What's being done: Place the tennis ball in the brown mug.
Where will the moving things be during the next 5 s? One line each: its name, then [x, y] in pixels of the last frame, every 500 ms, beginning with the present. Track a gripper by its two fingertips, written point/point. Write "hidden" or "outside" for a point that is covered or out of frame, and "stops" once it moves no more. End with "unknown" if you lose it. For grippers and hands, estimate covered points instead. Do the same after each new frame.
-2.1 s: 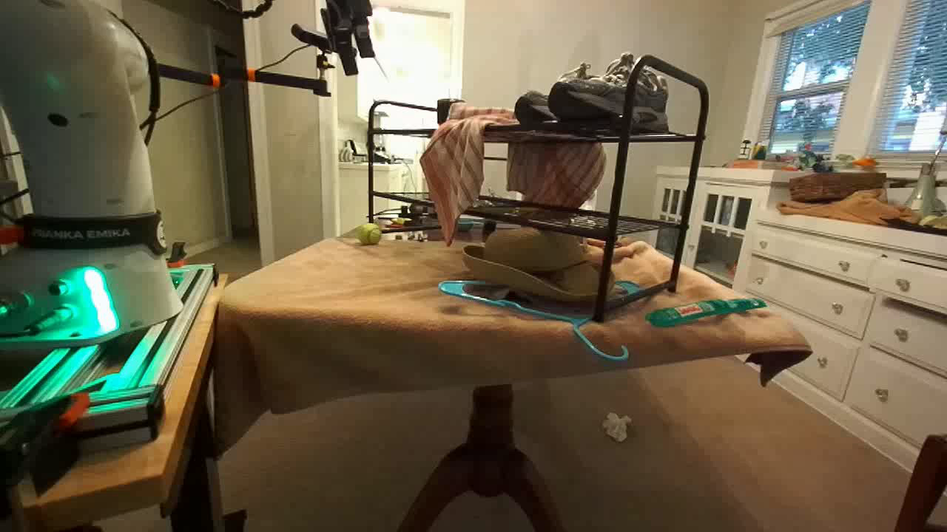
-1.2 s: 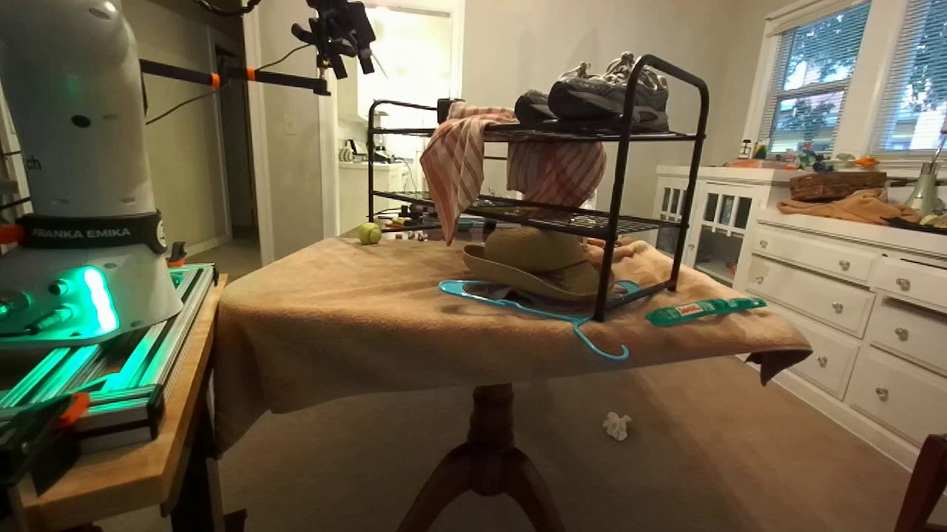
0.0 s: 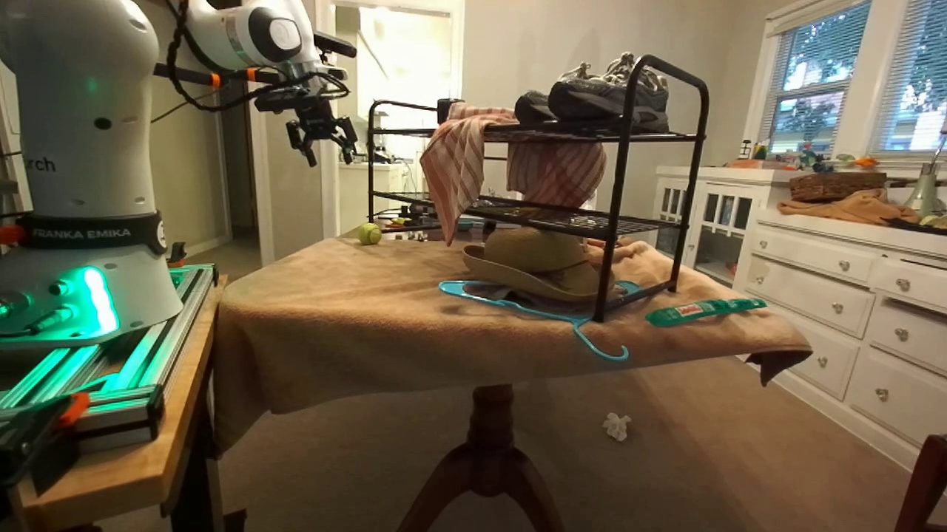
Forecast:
gripper: [349, 163]/[316, 166] [349, 183]/[318, 186] [349, 184]/[318, 186] [354, 185]/[324, 186] [355, 191]/[325, 190] [360, 194]/[329, 193] [370, 207]/[341, 207] [373, 223]/[345, 222] [379, 226]/[351, 226] [383, 230]/[356, 229] [384, 233]/[358, 233]

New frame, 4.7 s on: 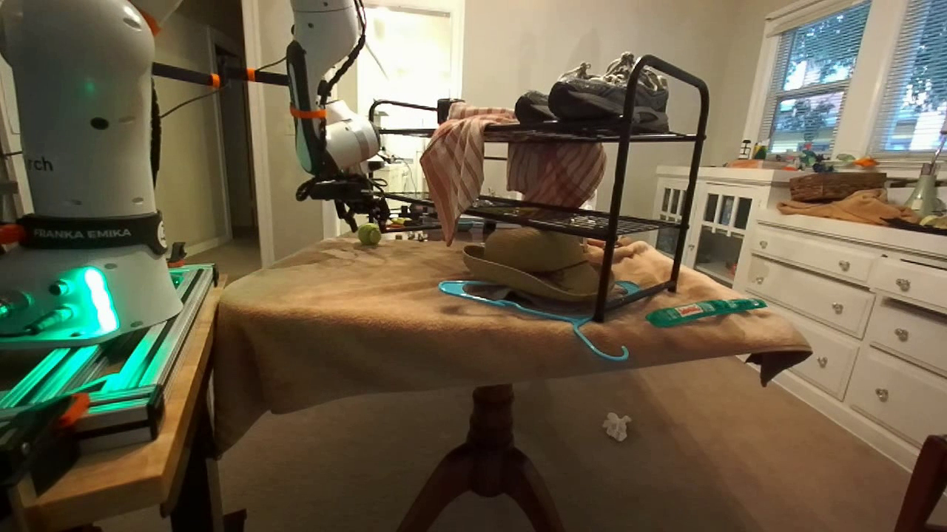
yellow-green tennis ball: [368, 233] [368, 233] [363, 230] [360, 219] [365, 190] [377, 146] [388, 105] [407, 82] [424, 77] [434, 78] [442, 80]
gripper: [383, 231]/[357, 231] [382, 235]/[363, 235] [379, 235]/[361, 234] [370, 224]/[352, 223] [379, 196]/[362, 195] [390, 146]/[372, 144] [399, 99]/[380, 100] [420, 84]/[401, 86] [440, 77]/[422, 80] [451, 76]/[433, 79] [453, 80]/[435, 82]

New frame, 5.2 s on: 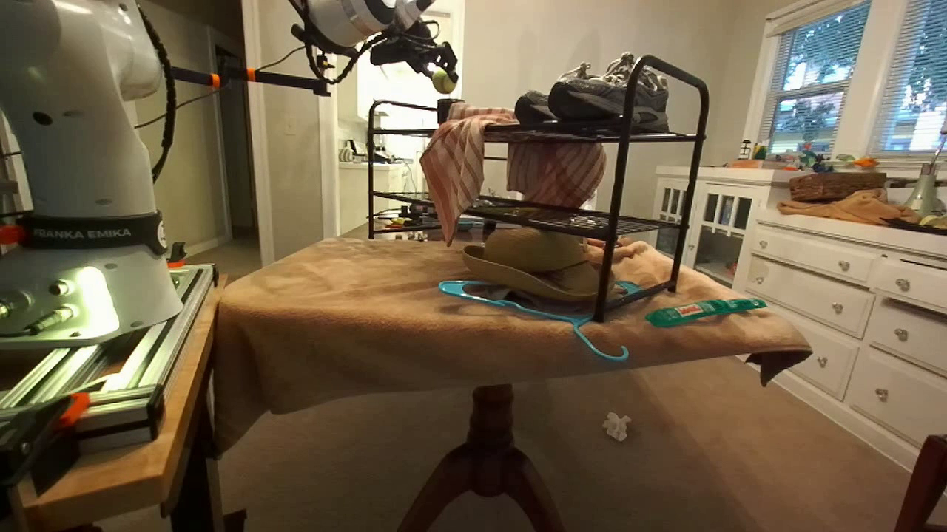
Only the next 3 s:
gripper: [455, 81]/[438, 84] [456, 82]/[439, 84] [455, 84]/[438, 86] [458, 83]/[435, 85] [452, 79]/[427, 83] [447, 63]/[425, 77] [438, 21]/[415, 38]

